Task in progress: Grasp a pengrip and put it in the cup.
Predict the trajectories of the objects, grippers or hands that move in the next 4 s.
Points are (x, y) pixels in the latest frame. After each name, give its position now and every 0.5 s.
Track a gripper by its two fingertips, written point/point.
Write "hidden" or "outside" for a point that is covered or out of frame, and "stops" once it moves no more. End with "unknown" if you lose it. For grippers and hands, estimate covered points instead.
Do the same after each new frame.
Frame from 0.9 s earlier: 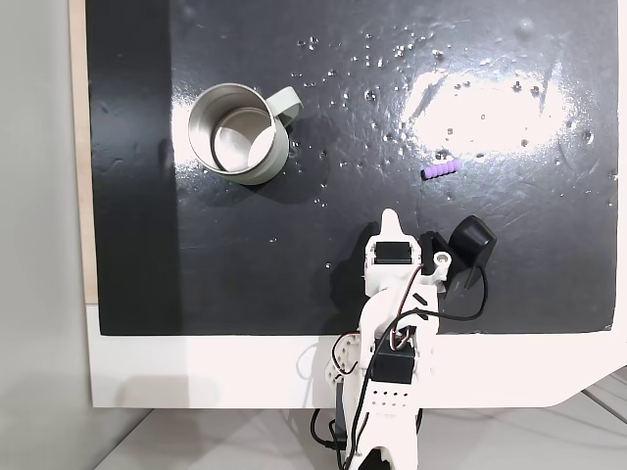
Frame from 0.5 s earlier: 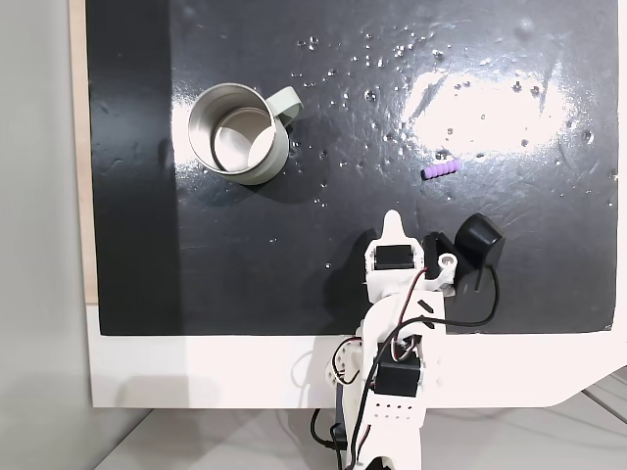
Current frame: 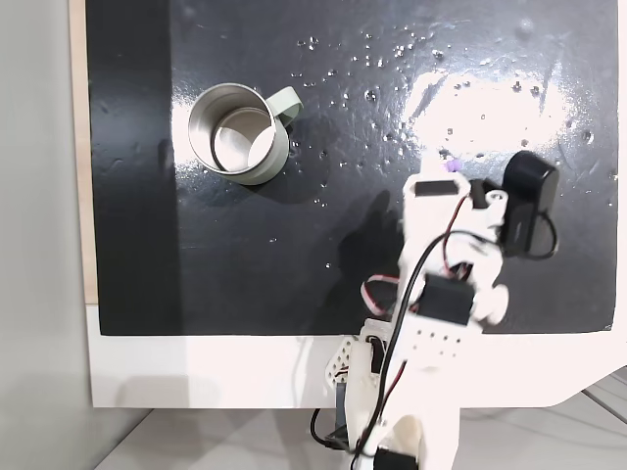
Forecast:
gripper: (432, 178)/(432, 159) (447, 178)/(447, 144) (445, 178)/(444, 146) (441, 187)/(440, 163) (441, 187)/(441, 185) (413, 164)/(413, 163) (329, 158)/(329, 157) (274, 124)/(274, 123) (233, 133)/(232, 132)

